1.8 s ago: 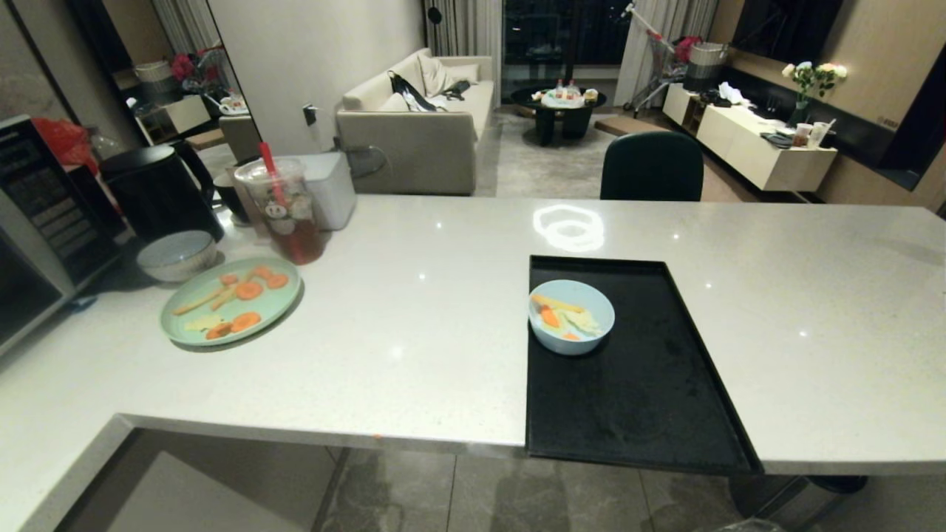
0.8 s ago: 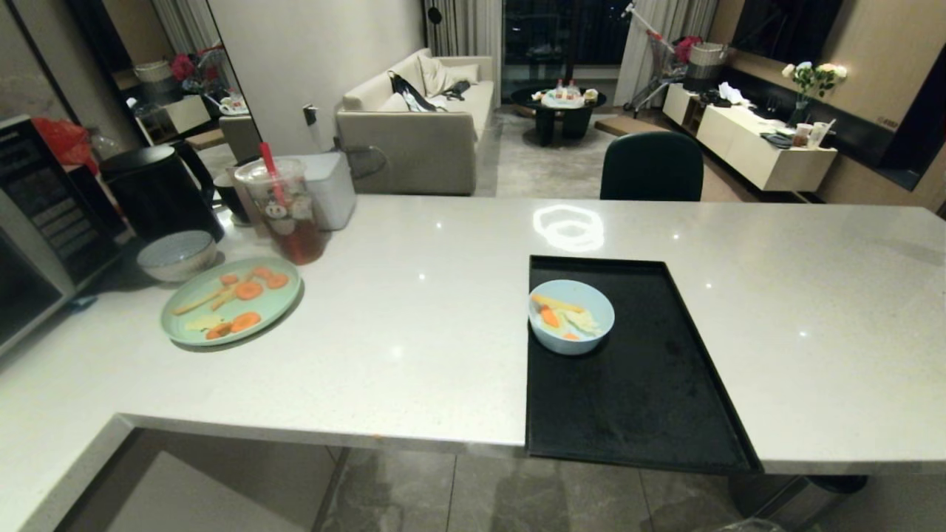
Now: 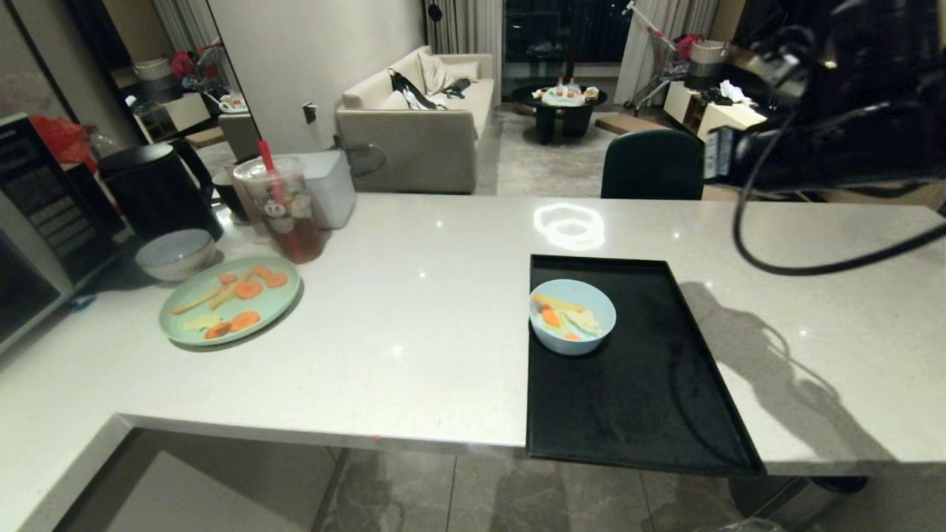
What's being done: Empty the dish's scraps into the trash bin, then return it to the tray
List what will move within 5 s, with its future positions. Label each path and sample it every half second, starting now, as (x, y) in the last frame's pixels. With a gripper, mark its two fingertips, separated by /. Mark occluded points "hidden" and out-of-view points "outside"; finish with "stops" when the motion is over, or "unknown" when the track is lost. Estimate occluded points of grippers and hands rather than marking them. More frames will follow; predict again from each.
light blue bowl with food scraps: (571, 316) (571, 316) (571, 316) (571, 316) (571, 316) (571, 316) (571, 316) (572, 315) (571, 307) (615, 321) (690, 352)
robot's right gripper: (664, 175)/(687, 179) (541, 277)/(589, 284) (540, 278)/(597, 286) (560, 268)/(625, 278) (582, 281)/(647, 292) (570, 311)/(635, 318) (579, 310)/(629, 316) (601, 320)/(604, 320) (603, 316)/(606, 316) (612, 292)/(615, 292) (710, 335)/(714, 336)

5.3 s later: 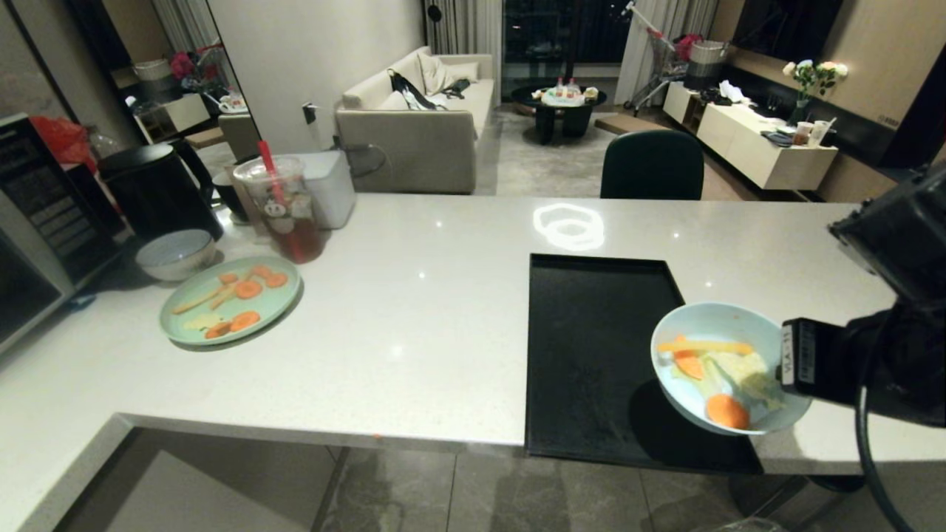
light blue bowl with food scraps: (730, 368) (741, 380) (768, 404) (811, 419) (864, 485) (865, 518) stops
robot's right gripper: (771, 370)/(776, 371) (783, 386)/(788, 387) (802, 422)/(807, 424) (851, 424)/(855, 426) (907, 479)/(911, 479) outside outside stops

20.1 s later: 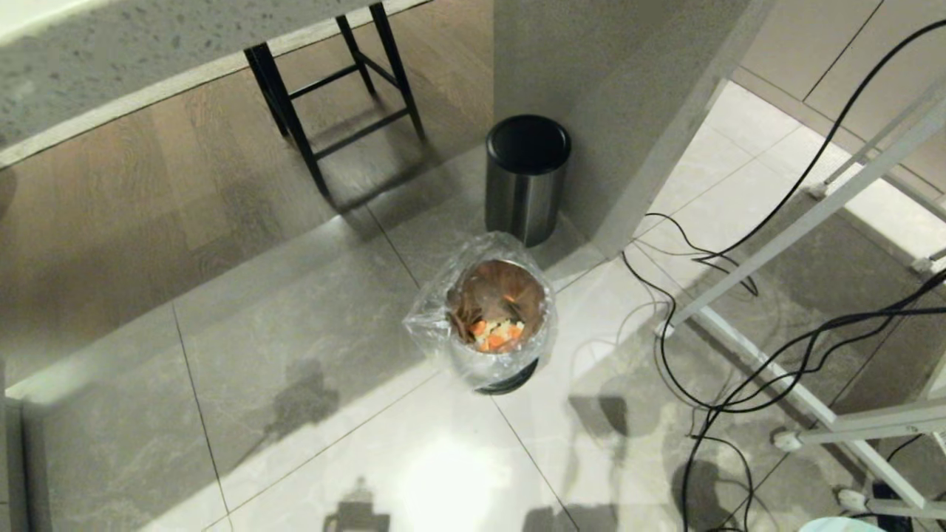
light blue bowl with food scraps: (841, 531) (840, 531) (838, 531) (837, 529) (828, 522) (830, 460) (818, 398) (791, 325) (733, 253) (676, 223) (634, 194)
robot's right gripper: outside outside outside outside outside (869, 461)/(873, 462) (855, 402)/(858, 402) (825, 326)/(829, 327) (769, 258)/(773, 259) (714, 225)/(718, 226) (676, 194)/(680, 194)

